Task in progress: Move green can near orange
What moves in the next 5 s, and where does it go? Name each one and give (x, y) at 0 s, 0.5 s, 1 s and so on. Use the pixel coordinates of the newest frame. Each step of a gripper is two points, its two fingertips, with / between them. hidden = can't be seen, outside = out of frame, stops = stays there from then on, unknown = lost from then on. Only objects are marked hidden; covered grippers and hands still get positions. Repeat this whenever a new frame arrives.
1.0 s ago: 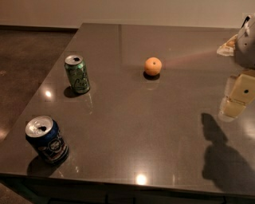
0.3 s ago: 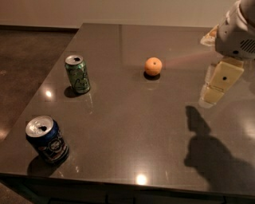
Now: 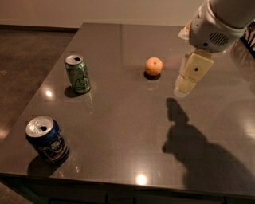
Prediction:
green soda can: (78, 75) (78, 75) (78, 75) (78, 75) (78, 75) (78, 75) (78, 75) (78, 74) (80, 71) (93, 65) (105, 58)
robot gripper: (179, 94)/(180, 35) (145, 86)/(151, 32) (118, 83)/(127, 32) (94, 83)/(106, 34) (77, 83)/(90, 37) (69, 84)/(82, 42) (67, 84)/(80, 46) (72, 79)/(79, 59) (76, 75)/(81, 61) (89, 69)/(94, 56) (102, 62)/(107, 49)

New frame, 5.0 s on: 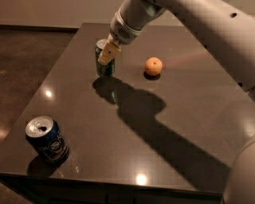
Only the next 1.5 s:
green soda can: (105, 58) (114, 56) (118, 57) (120, 58)
robot gripper: (102, 62)/(107, 49) (111, 60)/(115, 47) (115, 60)/(119, 47) (117, 61)/(121, 49)

